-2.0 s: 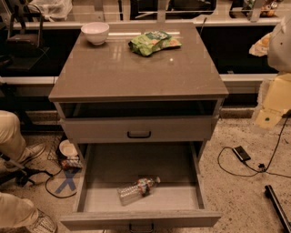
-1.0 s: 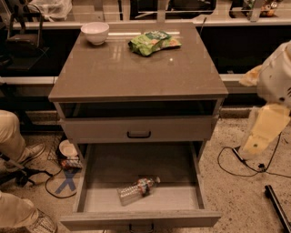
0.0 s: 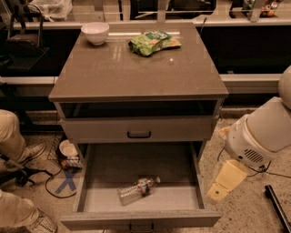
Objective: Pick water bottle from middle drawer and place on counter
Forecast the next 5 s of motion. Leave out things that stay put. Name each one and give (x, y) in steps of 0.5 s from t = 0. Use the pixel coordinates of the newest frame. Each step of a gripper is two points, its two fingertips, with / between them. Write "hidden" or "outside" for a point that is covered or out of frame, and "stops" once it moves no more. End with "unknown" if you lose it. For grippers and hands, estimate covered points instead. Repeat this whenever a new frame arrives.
robot gripper with yellow fingers: (212, 199)/(220, 132) (195, 207)/(203, 146) (177, 215)/(185, 160) (160, 218)/(167, 168) (160, 220)/(167, 171) (154, 211)/(156, 162) (147, 203)/(145, 157) (142, 199)/(140, 155) (140, 198)/(137, 155) (143, 196)/(139, 153) (145, 196)/(140, 153)

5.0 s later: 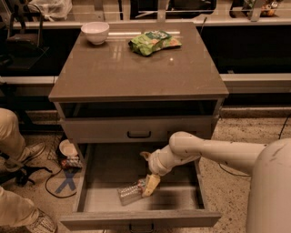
clear plastic water bottle: (138, 191) (138, 191) (138, 191) (138, 190) (139, 188) (149, 183) (160, 182) (164, 179) (174, 171) (189, 160) (200, 150)
robot gripper with yellow fingers: (145, 196)/(140, 153) (146, 199)/(141, 157) (147, 202)/(141, 161) (145, 199)/(142, 168) (145, 193)/(145, 174) (155, 192)/(156, 173) (165, 193)/(166, 172) (170, 190)/(171, 169) (181, 182)/(182, 160) (197, 172)/(198, 148) (208, 164)/(210, 138)

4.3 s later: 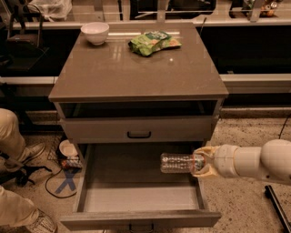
clear plastic water bottle: (186, 163) (197, 153) (208, 143) (217, 125) (217, 100) (212, 84) (204, 71) (193, 58) (183, 53) (173, 52) (169, 57)
robot gripper with yellow fingers: (193, 175)/(194, 152) (205, 167)/(206, 141) (216, 158)/(218, 131) (226, 141)/(228, 112) (225, 117)/(229, 89) (218, 101)/(226, 74) (211, 85)/(218, 62) (198, 72)/(207, 55) (187, 66)/(197, 51) (178, 64)/(188, 50) (173, 66)/(183, 51)

